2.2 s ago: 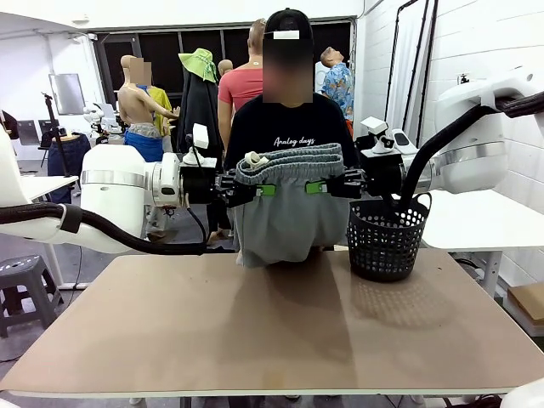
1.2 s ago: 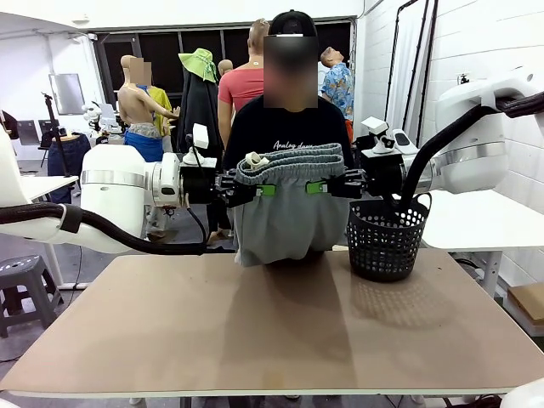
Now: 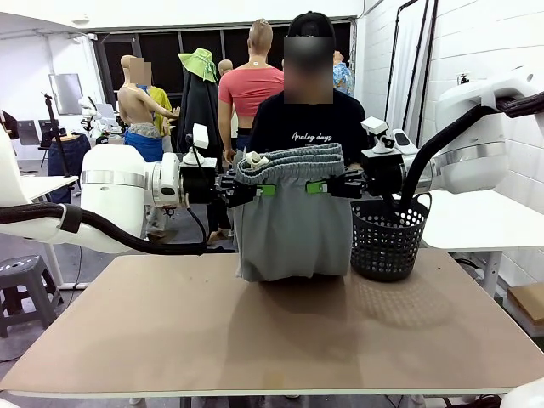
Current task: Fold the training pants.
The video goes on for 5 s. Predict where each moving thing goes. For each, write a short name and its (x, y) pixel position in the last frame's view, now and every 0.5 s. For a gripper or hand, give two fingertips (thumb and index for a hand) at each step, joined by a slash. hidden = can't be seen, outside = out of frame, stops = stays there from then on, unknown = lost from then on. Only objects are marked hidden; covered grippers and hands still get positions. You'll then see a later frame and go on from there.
gray training pants: (293, 214) (293, 217) (293, 218) (293, 218) (292, 219) (292, 222) (292, 229) (292, 236) stops
hand on the left: outside (257, 166)/(253, 170) outside outside (258, 159)/(254, 163) (251, 148)/(251, 155) (245, 139)/(247, 150) (244, 139)/(247, 149) (272, 139)/(268, 143) (309, 139)/(298, 138) (309, 147)/(308, 155)
hand on the right: outside (331, 171)/(327, 176) (330, 168)/(327, 173) (329, 163)/(326, 169) (324, 153)/(322, 160) (318, 141)/(314, 147) (320, 134)/(317, 143) (324, 140)/(324, 151) (324, 144)/(326, 156) (324, 145)/(325, 154) (321, 145)/(320, 151)

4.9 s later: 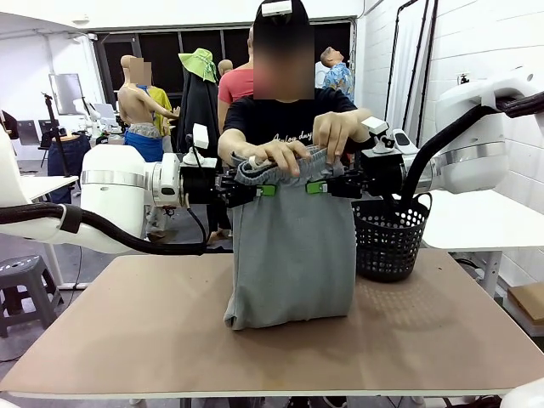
hand on the left: (309, 150)/(308, 156) (312, 135)/(309, 150) (315, 121)/(310, 144) (314, 136)/(303, 159) (313, 143)/(299, 167) (324, 139)/(299, 167) (328, 142)/(299, 167) (319, 146)/(300, 167) (310, 150)/(300, 167) stops
hand on the right: (322, 145)/(322, 149) (314, 147)/(313, 160) (306, 149)/(304, 172) (308, 146)/(304, 154) (311, 142)/(306, 124) outside outside outside outside outside outside
robot's left gripper: (276, 189)/(276, 188) (276, 189)/(276, 188) (276, 189)/(276, 188) (276, 189)/(276, 188) (276, 189)/(276, 188) (276, 189)/(276, 188) (276, 189)/(276, 188) (276, 189)/(276, 188) (274, 196)/(273, 187) (268, 200)/(267, 184) (266, 199)/(265, 181)
robot's right gripper: (306, 187)/(306, 188) (306, 187)/(306, 188) (306, 187)/(306, 188) (306, 187)/(307, 188) (306, 187)/(307, 188) (306, 187)/(307, 188) (306, 187)/(307, 188) (306, 187)/(307, 188) (306, 185)/(309, 190) (309, 183)/(316, 192) (310, 184)/(318, 194)

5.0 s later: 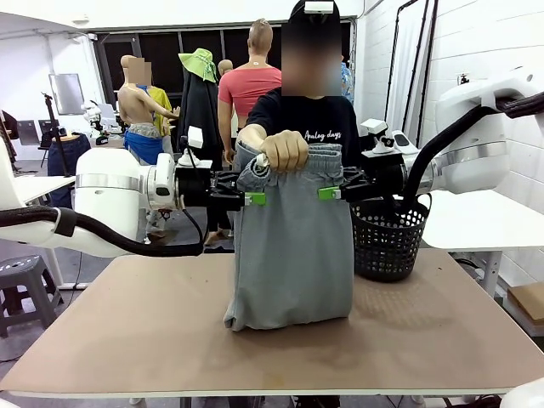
robot's left gripper: (266, 199)/(265, 181) (260, 202)/(258, 185) (248, 203)/(246, 186) (248, 202)/(244, 186) (241, 203)/(234, 188) (244, 206)/(238, 191) (243, 217)/(244, 200) (244, 219)/(245, 202) (246, 220)/(247, 204) (244, 212)/(241, 194) (247, 213)/(242, 194)
robot's right gripper: (310, 184)/(318, 194) (317, 184)/(323, 196) (330, 184)/(336, 195) (337, 184)/(341, 195) (334, 186)/(338, 196) (333, 192)/(337, 200) (332, 201)/(338, 210) (331, 206)/(339, 215) (328, 197)/(332, 207) (327, 200)/(331, 209) (322, 200)/(326, 210)

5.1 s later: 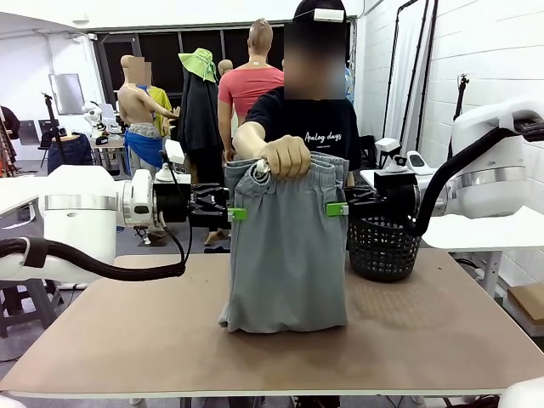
hand on the left: (311, 157)/(303, 174) (311, 157)/(304, 174) (312, 157)/(304, 173) (311, 157)/(303, 173) (308, 156)/(301, 172) (307, 155)/(299, 171) (314, 151)/(300, 169) (321, 148)/(300, 168) (320, 150)/(301, 170) (314, 158)/(302, 173) (316, 149)/(307, 152)
robot's left gripper: (248, 214)/(243, 194) (252, 212)/(248, 193) (257, 208)/(254, 189) (264, 206)/(260, 188) (269, 205)/(265, 188) (275, 204)/(270, 187) (277, 196)/(272, 182) (272, 185)/(269, 179) (275, 192)/(275, 191) (277, 202)/(277, 201) (277, 201)/(276, 200)
robot's right gripper: (321, 200)/(325, 209) (314, 201)/(320, 210) (310, 202)/(318, 211) (306, 192)/(310, 201) (298, 195)/(301, 204) (295, 191)/(296, 201) (294, 191)/(294, 199) (294, 192)/(295, 194) (295, 194)/(296, 195) (297, 198)/(297, 199) (298, 199)/(299, 200)

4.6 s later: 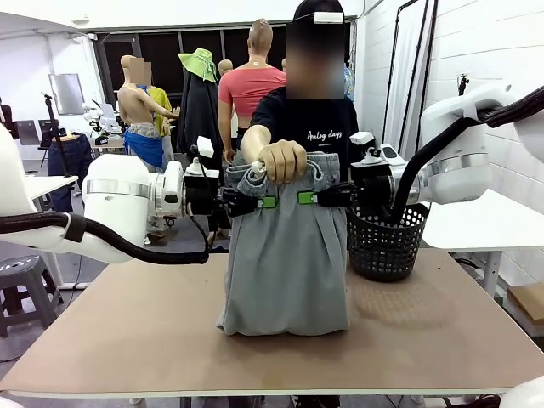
black perforated basket: (387, 238) (387, 238) (387, 238) (387, 238) (387, 238) (387, 238) (387, 238) (386, 236) (386, 234) (385, 232) (386, 210)
hand on the left: (313, 159)/(302, 174) (317, 146)/(308, 146) (320, 136)/(313, 124) outside outside outside outside outside outside (354, 209)/(356, 220) (361, 195)/(366, 206)
robot's left gripper: (276, 201)/(276, 200) (277, 201)/(276, 200) (276, 201)/(276, 200) (276, 201)/(276, 200) (276, 201)/(276, 200) (276, 201)/(276, 200) (276, 201)/(276, 200) (276, 201)/(276, 200) (276, 201)/(276, 200) (276, 201)/(276, 200) (267, 187)/(267, 186)
robot's right gripper: (297, 198)/(298, 199) (298, 199)/(299, 200) (298, 199)/(299, 200) (298, 199)/(299, 200) (298, 199)/(299, 200) (298, 199)/(299, 200) (298, 199)/(299, 200) (298, 199)/(299, 200) (298, 199)/(299, 200) (298, 199)/(299, 200) (293, 188)/(293, 188)

